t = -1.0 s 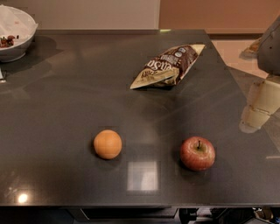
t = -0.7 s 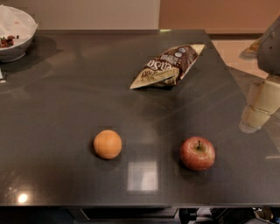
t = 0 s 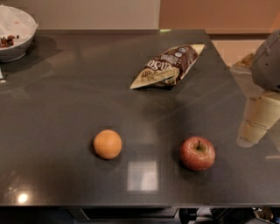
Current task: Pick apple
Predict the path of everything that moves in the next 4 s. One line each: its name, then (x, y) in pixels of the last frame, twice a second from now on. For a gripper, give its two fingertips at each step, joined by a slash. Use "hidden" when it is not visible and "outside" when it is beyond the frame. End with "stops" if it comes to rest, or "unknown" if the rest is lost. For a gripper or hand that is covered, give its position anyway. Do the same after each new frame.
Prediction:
red apple: (197, 154) (197, 154) (197, 154) (197, 154) (197, 154) (197, 154) (198, 157) (196, 147) (195, 128)
robot gripper: (231, 69)/(242, 145) (221, 82)/(237, 158) (210, 95)/(231, 172) (203, 103)/(225, 181) (196, 112)/(218, 190) (191, 124)/(209, 190) (189, 140)/(198, 178) (186, 130)/(195, 167) (185, 111)/(194, 147)

